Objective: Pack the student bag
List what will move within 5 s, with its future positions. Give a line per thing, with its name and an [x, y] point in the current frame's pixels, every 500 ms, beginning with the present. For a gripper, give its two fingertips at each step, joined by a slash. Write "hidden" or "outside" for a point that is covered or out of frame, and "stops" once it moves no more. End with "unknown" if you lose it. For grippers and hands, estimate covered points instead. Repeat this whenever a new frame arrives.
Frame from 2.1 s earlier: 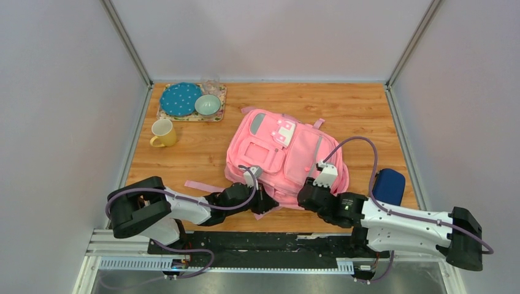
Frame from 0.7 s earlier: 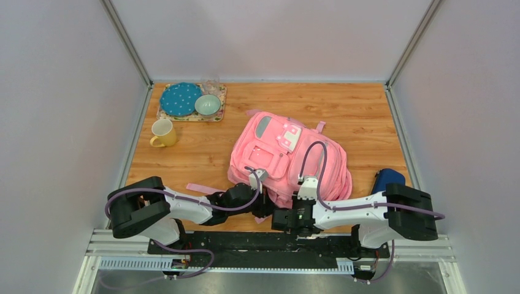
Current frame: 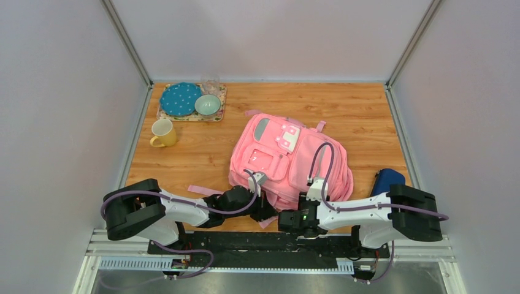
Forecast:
robot's left gripper: [278, 213]/[278, 213] [278, 214]/[278, 214] [279, 215]/[279, 215] [278, 215]/[278, 215] [278, 214]/[278, 214] [278, 214]/[278, 214] [278, 214]/[278, 214] [278, 214]/[278, 214] [277, 211]/[278, 211] [279, 202]/[282, 202] [279, 198]/[282, 198]
robot's right gripper: [307, 208]/[319, 210] [308, 207]/[320, 209] [306, 206]/[319, 207] [311, 206]/[315, 206] [314, 205]/[317, 206] [314, 205]/[320, 206] [315, 202]/[321, 205] [314, 200]/[315, 200] [315, 201]/[315, 201] [311, 203]/[311, 203] [301, 213]/[301, 213]

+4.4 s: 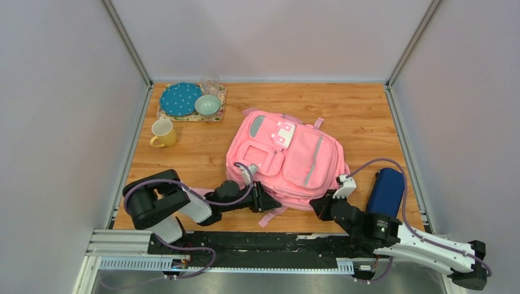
robot's left gripper: [279, 203]/[281, 204] [279, 198]/[282, 198] [279, 198]/[282, 198] [277, 200]/[280, 200] [274, 203]/[278, 203] [274, 203]/[277, 203] [274, 203]/[277, 203] [267, 208]/[277, 208] [268, 209]/[280, 205] [278, 202]/[278, 202] [259, 197]/[259, 197]
robot's right gripper: [312, 202]/[312, 202] [303, 212]/[303, 212] [289, 226]/[291, 223] [297, 215]/[305, 212] [298, 219]/[309, 219] [295, 218]/[302, 218] [300, 216]/[300, 216] [302, 216]/[302, 216] [299, 218]/[300, 217] [301, 218]/[301, 218] [309, 217]/[310, 217]

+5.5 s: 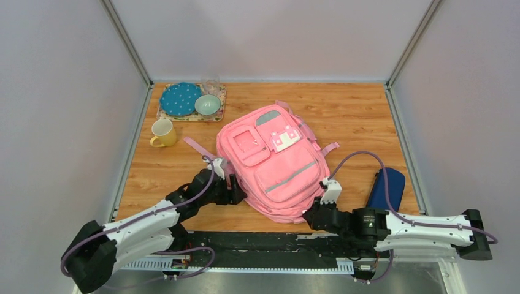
pink backpack: [273, 162] [273, 162] [273, 162] [273, 162] [268, 165] [263, 167] stops
robot's left gripper: [231, 194]/[246, 195] [251, 198]/[263, 214] [275, 203]/[280, 224] [290, 216]/[290, 216] [266, 216]/[266, 216] [245, 212]/[245, 212] [251, 207]/[256, 216] [264, 216]/[268, 230] [270, 217]/[275, 233] [271, 223]/[271, 223] [260, 218]/[260, 218]
robot's right gripper: [304, 215]/[305, 215] [301, 213]/[301, 213] [306, 213]/[306, 213] [307, 214]/[307, 214] [308, 213]/[308, 213] [292, 210]/[292, 210] [289, 218]/[289, 218] [290, 220]/[290, 220] [286, 222]/[287, 221] [287, 222]/[287, 222] [281, 220]/[281, 220]

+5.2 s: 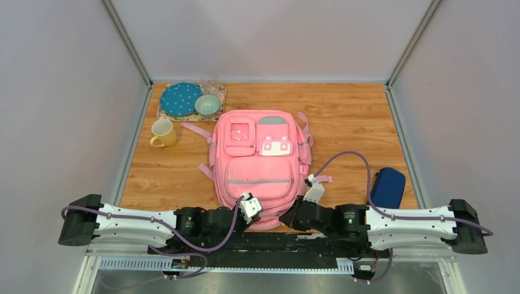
robot's left gripper: [259, 216]/[259, 216] [251, 215]/[251, 215] [251, 216]/[251, 216] [252, 217]/[252, 217] [252, 214]/[254, 218] [260, 214]/[260, 214] [255, 208]/[255, 208] [256, 210]/[256, 210] [256, 210]/[256, 210] [255, 210]/[255, 210] [249, 208]/[249, 208]
robot's right gripper: [282, 218]/[283, 218] [306, 218]/[306, 218] [293, 207]/[304, 209] [286, 201]/[291, 204] [285, 195]/[285, 195] [286, 193]/[286, 193] [299, 187]/[304, 188] [267, 214]/[275, 211] [263, 216]/[271, 212] [267, 213]/[267, 213] [285, 204]/[285, 204]

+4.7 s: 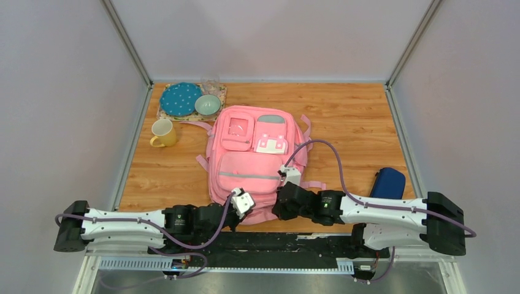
robot's left gripper: [252, 209]/[252, 209] [248, 209]/[248, 209] [249, 212]/[249, 212] [244, 210]/[244, 210] [233, 206]/[233, 206] stops
robot's right gripper: [274, 210]/[274, 210] [295, 194]/[295, 194] [305, 187]/[305, 187] [319, 196]/[319, 196] [305, 184]/[314, 185] [294, 175]/[302, 174] [287, 184]/[294, 181] [287, 188]/[294, 185] [288, 188]/[292, 186] [289, 187]/[292, 185] [291, 184]/[291, 184]

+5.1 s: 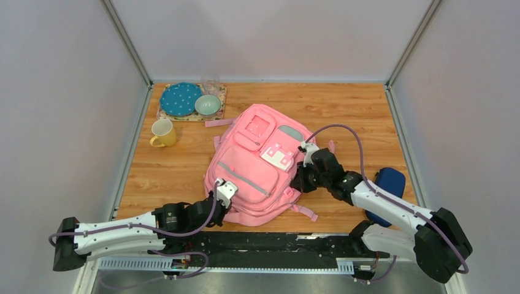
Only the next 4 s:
robot's left gripper: [230, 205]/[230, 205] [232, 204]/[232, 204] [235, 202]/[235, 202] [234, 197]/[239, 203] [239, 188]/[248, 197] [256, 204]/[264, 213] [257, 212]/[263, 219] [257, 215]/[257, 215] [255, 215]/[255, 215]
robot's right gripper: [291, 184]/[291, 184] [284, 202]/[284, 202] [264, 217]/[264, 217] [250, 213]/[262, 208] [274, 197]/[285, 198] [278, 191]/[289, 194] [276, 191]/[286, 194] [275, 192]/[285, 195] [279, 194]/[279, 194]

